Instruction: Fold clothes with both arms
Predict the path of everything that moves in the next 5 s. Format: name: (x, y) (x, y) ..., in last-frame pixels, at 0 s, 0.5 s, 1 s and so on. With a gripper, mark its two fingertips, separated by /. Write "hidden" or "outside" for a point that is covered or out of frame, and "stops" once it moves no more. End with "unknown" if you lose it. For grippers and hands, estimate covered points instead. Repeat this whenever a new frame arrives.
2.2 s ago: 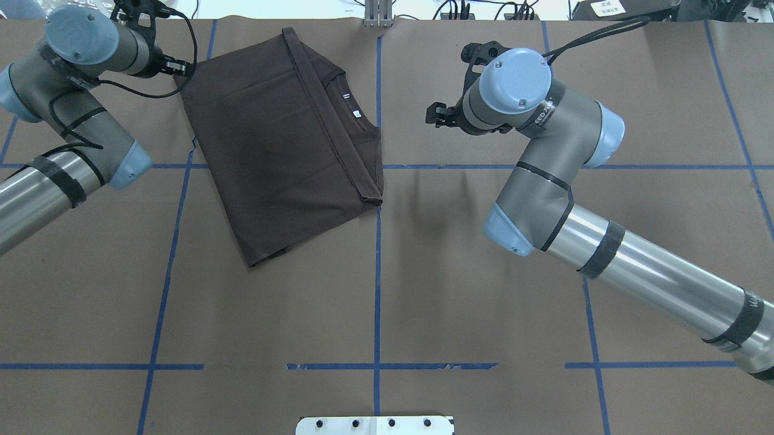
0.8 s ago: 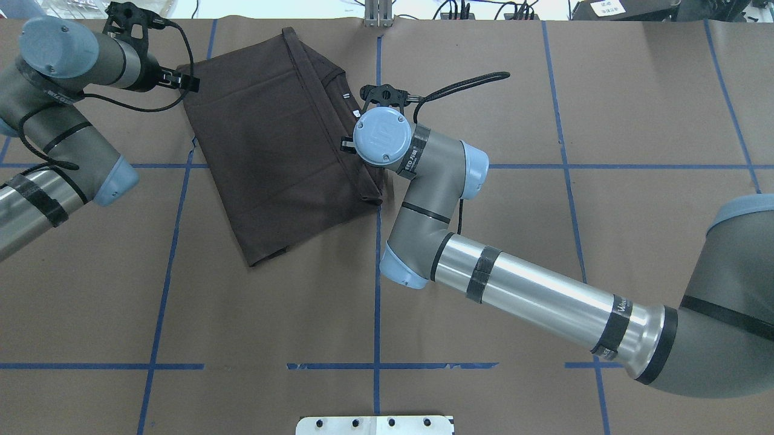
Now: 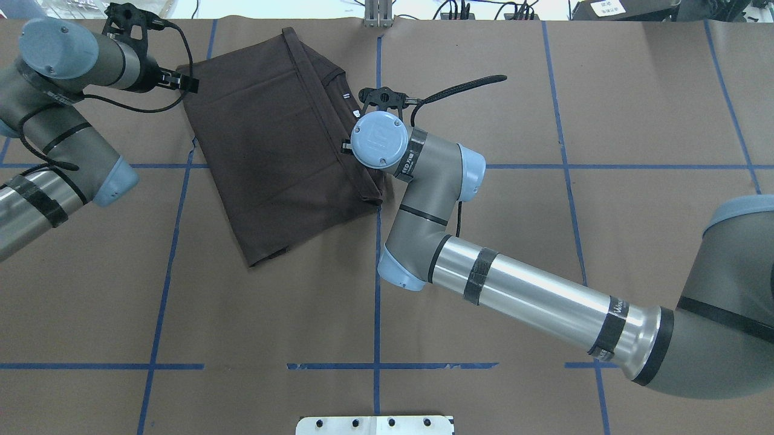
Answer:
dark brown T-shirt: (282, 145) (282, 145) (282, 145) (282, 145) (282, 145) (282, 145) (282, 145) (283, 151) (308, 175) (340, 203) (372, 232)
robot's left gripper: (155, 76)/(195, 87) (155, 76)/(195, 87) (155, 76)/(196, 87) (155, 77)/(196, 87) (154, 78)/(194, 88) (153, 79)/(193, 89) (153, 79)/(193, 89) (161, 81)/(201, 91) (172, 87)/(211, 97) (182, 90)/(221, 100) (195, 101)/(234, 109)
robot's right gripper: (368, 152)/(385, 155) (377, 153)/(378, 153) (377, 152)/(378, 152) (371, 152)/(385, 154) (366, 152)/(391, 156) (369, 153)/(387, 156) (377, 154)/(378, 154) (374, 161)/(374, 161) (397, 213)/(397, 213) (444, 264)/(445, 264) (464, 288)/(465, 288)

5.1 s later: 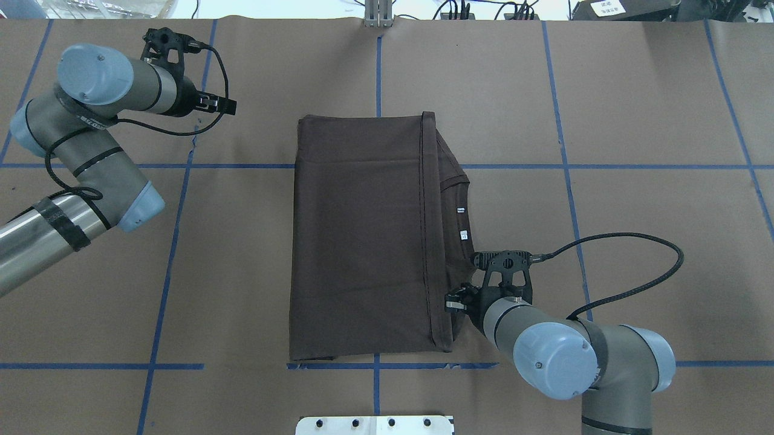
robot's right gripper: (464, 290)/(464, 290) (445, 301)/(470, 298) (422, 326)/(466, 309) (422, 347)/(458, 327) (429, 347)/(451, 333) (429, 350)/(449, 337) (437, 341)/(439, 340) (452, 337)/(453, 336) (464, 343)/(466, 343) (461, 349)/(470, 348) (444, 346)/(488, 336)

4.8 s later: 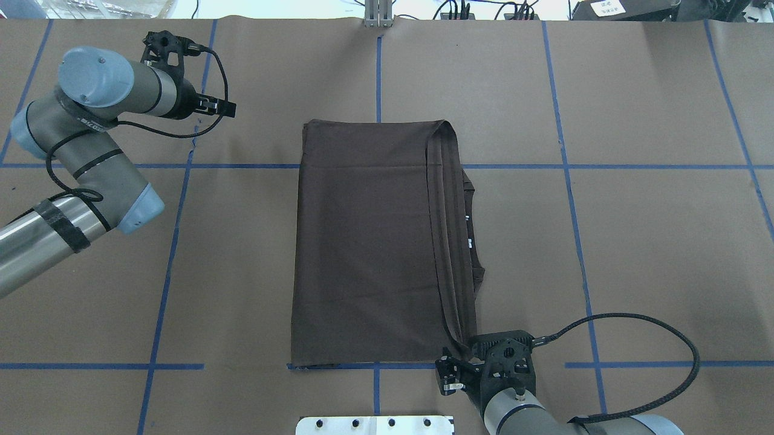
robot's left gripper: (194, 104)/(233, 112) (196, 105)/(235, 113) (199, 108)/(237, 116) (199, 109)/(237, 116) (199, 109)/(238, 117) (200, 110)/(238, 117) (200, 110)/(238, 117) (215, 116)/(254, 120) (249, 188)/(287, 184) (269, 293)/(304, 279) (288, 337)/(308, 326)
robot's right gripper: (448, 350)/(480, 346) (444, 332)/(489, 318) (428, 325)/(473, 311) (437, 329)/(482, 314) (449, 322)/(493, 306) (471, 310)/(515, 294) (492, 290)/(536, 274) (459, 261)/(506, 250) (442, 252)/(489, 255) (447, 248)/(492, 259) (448, 248)/(493, 259)

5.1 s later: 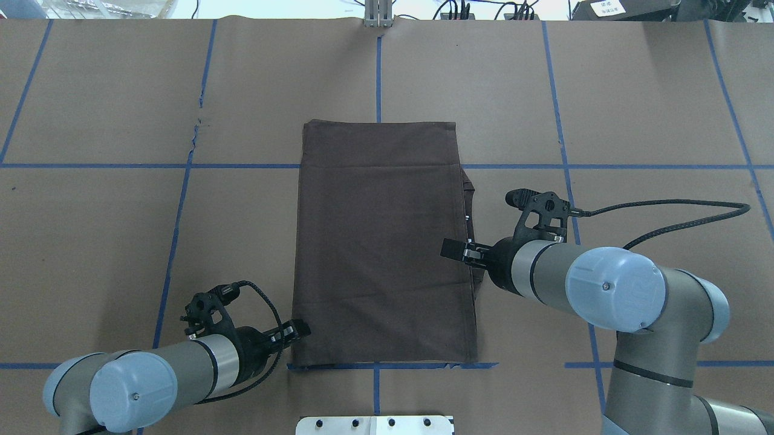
robot's left gripper: (288, 339)/(308, 328) (290, 353)/(310, 343) (291, 358)/(312, 347) (295, 359)/(313, 350) (300, 362)/(313, 356) (308, 361)/(311, 359) stops
robot's right gripper: (448, 248)/(494, 259) (449, 248)/(494, 259) (450, 247)/(495, 258) (450, 247)/(495, 258) (450, 247)/(495, 258) (448, 250)/(493, 262) (432, 271)/(477, 290) (433, 308)/(478, 328) (433, 323)/(478, 343) (435, 330)/(479, 349) (436, 331)/(479, 350)

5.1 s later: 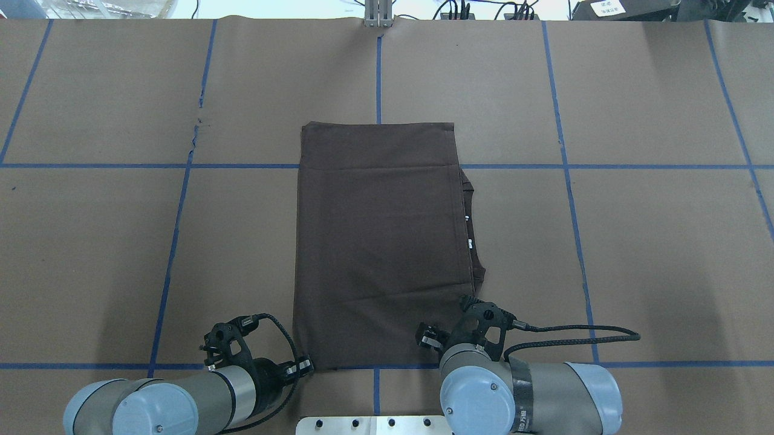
dark brown T-shirt: (383, 247) (383, 247) (383, 247) (383, 247) (383, 247) (383, 248) (383, 262) (382, 278) (378, 279) (375, 278) (375, 273)
robot's left gripper: (310, 365)/(312, 365) (311, 366)/(312, 365) (311, 366)/(312, 365) (310, 366)/(312, 365) (311, 366)/(312, 365) (311, 367)/(313, 366) (315, 371)/(316, 370) (294, 401)/(295, 400) (303, 351)/(305, 351) (304, 255)/(306, 254) (304, 207)/(305, 207)
robot's right gripper: (436, 331)/(478, 349) (436, 330)/(477, 350) (435, 327)/(473, 349) (435, 328)/(468, 346) (442, 330)/(458, 339) (449, 332)/(451, 333) (444, 326)/(447, 328) (463, 357)/(466, 359) (458, 322)/(461, 323) (436, 253)/(438, 254) (422, 226)/(424, 227)

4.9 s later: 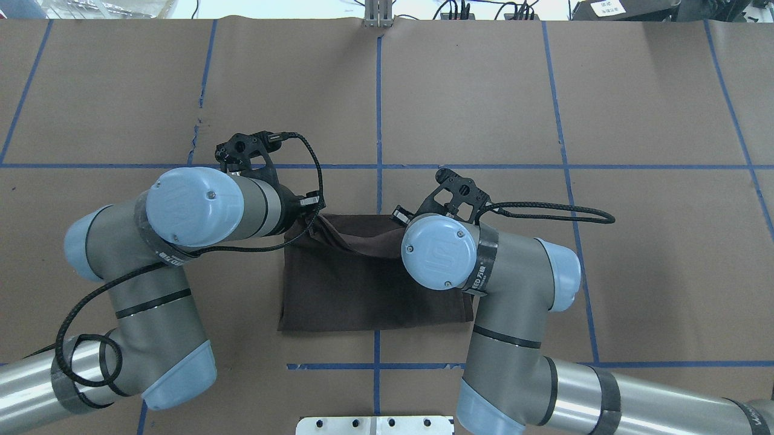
dark brown T-shirt: (375, 273) (375, 271) (375, 269) (376, 262) (376, 259) (375, 258) (378, 254) (389, 244) stops
robot's left gripper: (304, 211)/(306, 211) (300, 206)/(301, 205) (298, 206)/(300, 206) (286, 208)/(307, 204) (271, 203)/(315, 200) (272, 204)/(316, 200) (272, 204)/(316, 201) (271, 209)/(315, 206) (277, 209)/(320, 205) (259, 194)/(301, 191) (239, 163)/(282, 163)
robot's right gripper: (423, 228)/(426, 229) (422, 223)/(424, 225) (425, 219)/(427, 220) (416, 207)/(442, 217) (397, 214)/(440, 226) (408, 217)/(451, 222) (440, 193)/(482, 192) (461, 162)/(505, 159) (461, 153)/(505, 151) (465, 154)/(510, 152) (468, 155)/(512, 153)

